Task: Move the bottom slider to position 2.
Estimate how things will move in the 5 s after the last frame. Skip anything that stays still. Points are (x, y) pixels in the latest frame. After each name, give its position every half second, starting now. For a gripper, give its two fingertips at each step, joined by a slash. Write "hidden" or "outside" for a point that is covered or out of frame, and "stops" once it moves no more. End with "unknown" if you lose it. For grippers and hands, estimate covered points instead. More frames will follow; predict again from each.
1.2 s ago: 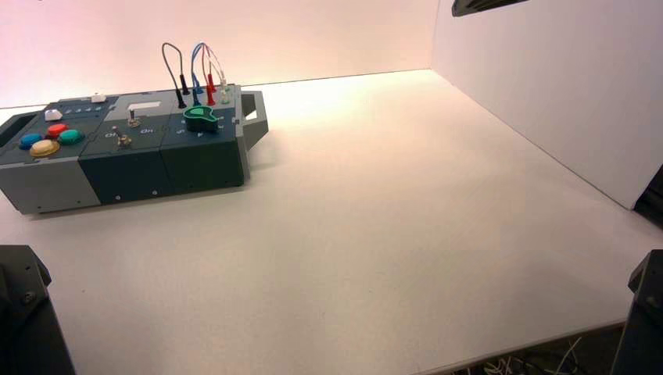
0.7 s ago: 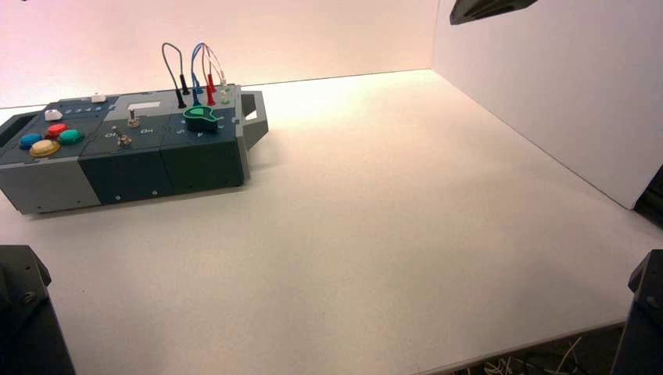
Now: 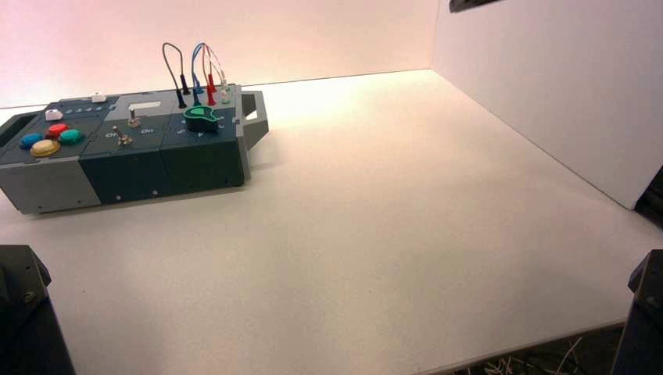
left gripper: outside outside outside (32, 96)/(37, 95) (35, 107)/(39, 105) (39, 118)/(44, 116) (42, 122)/(46, 120) stops

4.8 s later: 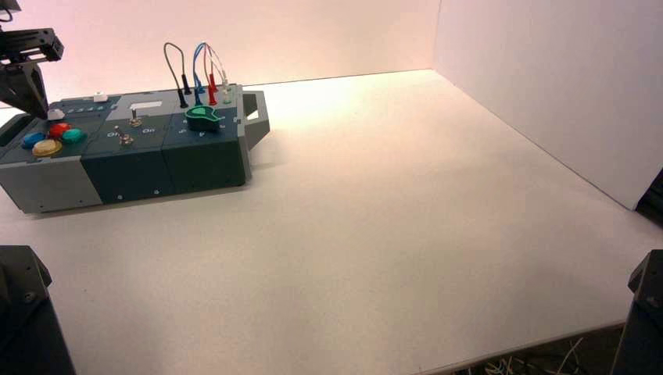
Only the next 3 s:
left gripper: (45, 120)/(49, 118) (48, 118)/(52, 116) (42, 115)/(46, 113) (34, 112)/(38, 110) (20, 81)/(25, 80) outside outside

